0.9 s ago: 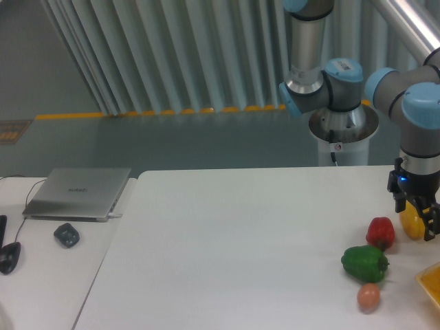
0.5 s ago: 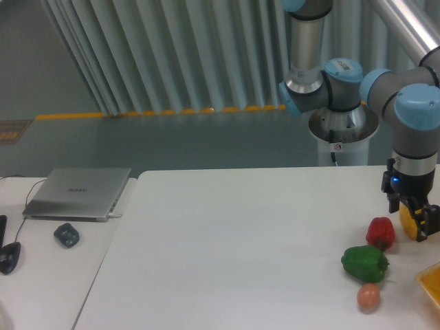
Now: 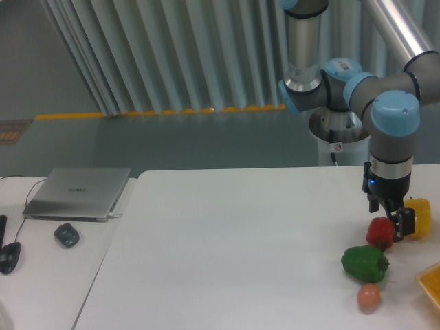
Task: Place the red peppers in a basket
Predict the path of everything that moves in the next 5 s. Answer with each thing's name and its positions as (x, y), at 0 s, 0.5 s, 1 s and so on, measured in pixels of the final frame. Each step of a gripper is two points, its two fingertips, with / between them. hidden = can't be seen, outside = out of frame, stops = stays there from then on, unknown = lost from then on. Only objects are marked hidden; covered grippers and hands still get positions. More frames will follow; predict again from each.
red bell pepper: (380, 233) (380, 233) (380, 233) (380, 233) (380, 233) (380, 233) (380, 233) (380, 233) (380, 233) (379, 231) (386, 223)
gripper: (396, 240)/(374, 214) (388, 237)/(367, 211) (386, 233)/(367, 207) (387, 234)/(370, 207) (398, 232)/(375, 208) (403, 233)/(367, 219) (398, 233)/(362, 221) (396, 236)/(360, 223) (391, 234)/(372, 228) (387, 233)/(372, 228) (395, 221)/(381, 214)

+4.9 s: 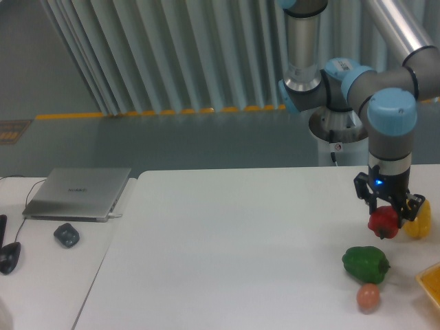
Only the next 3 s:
red bell pepper: (384, 222) (406, 230) hidden hidden hidden hidden hidden
gripper: (394, 221)/(379, 215) (417, 232)/(403, 224) outside outside outside outside outside/(429, 229)

